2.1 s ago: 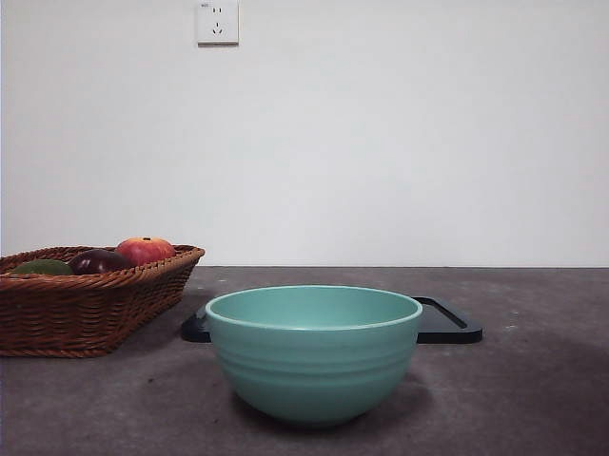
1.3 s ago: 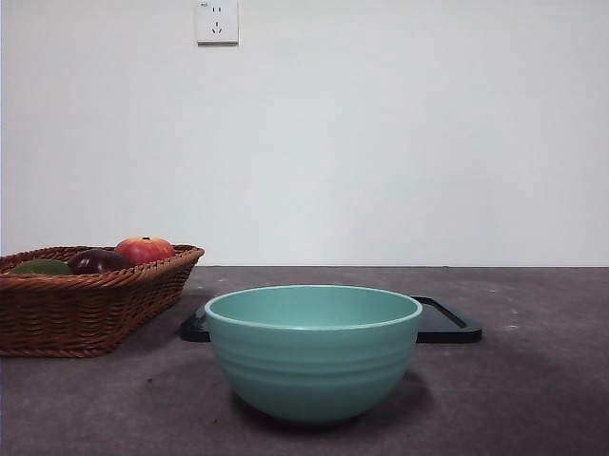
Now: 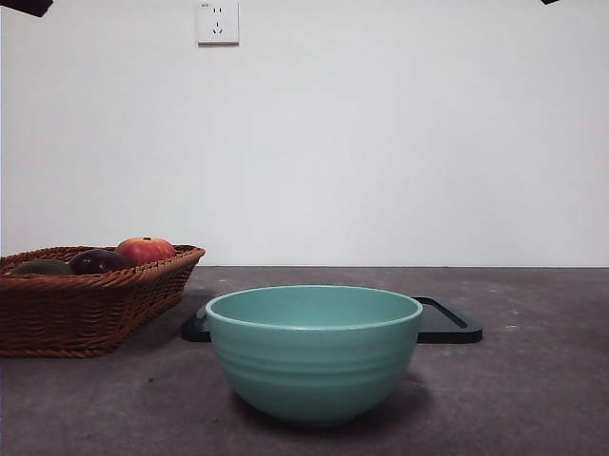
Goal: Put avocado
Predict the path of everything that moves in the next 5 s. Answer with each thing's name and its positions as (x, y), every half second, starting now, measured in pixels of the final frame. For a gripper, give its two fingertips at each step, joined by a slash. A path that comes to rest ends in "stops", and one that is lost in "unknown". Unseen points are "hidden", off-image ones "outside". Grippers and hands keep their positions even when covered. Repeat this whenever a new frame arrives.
green avocado: (41, 278) (41, 278) (41, 278) (41, 278) (39, 278) (45, 245) (118, 150) (267, 181) (316, 313) (315, 339) (316, 343)
left gripper: (51, 4)/(44, 14) (17, 52)/(11, 60) (39, 126)/(4, 136) (82, 237)/(0, 247) (83, 282)/(7, 286) (75, 257)/(19, 257) (154, 156)/(81, 164) (311, 193)/(228, 205) (360, 337)/(275, 332) (373, 333)/(271, 340) (332, 135)/(216, 166)
right gripper: (540, 0)/(546, 4) (569, 21)/(575, 29) (571, 23)/(577, 32) stops

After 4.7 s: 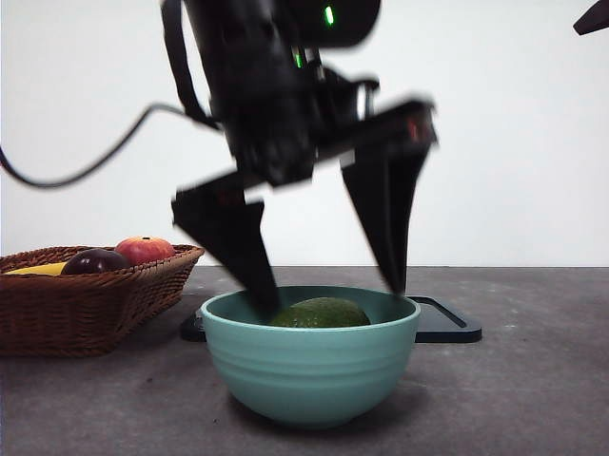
green avocado: (317, 342) (316, 343) (316, 343) (316, 343) (315, 343) (309, 338) (322, 303) (324, 240) (319, 278) stops
teal bowl: (311, 353) (311, 353) (311, 353) (311, 353) (311, 353) (311, 350) (309, 312) (318, 244) (324, 283) stops
left gripper: (399, 294)/(271, 318) (276, 0)/(169, 36) outside outside outside outside outside outside outside outside outside
right gripper: (573, 26)/(579, 34) (573, 26)/(579, 34) (570, 25)/(577, 35) (504, 15)/(537, 69) (353, 247)/(458, 283) (360, 340)/(453, 354) (385, 301)/(408, 299) (373, 238)/(380, 240) (360, 271)/(406, 278) (419, 120)/(471, 137) (466, 0)/(520, 25)

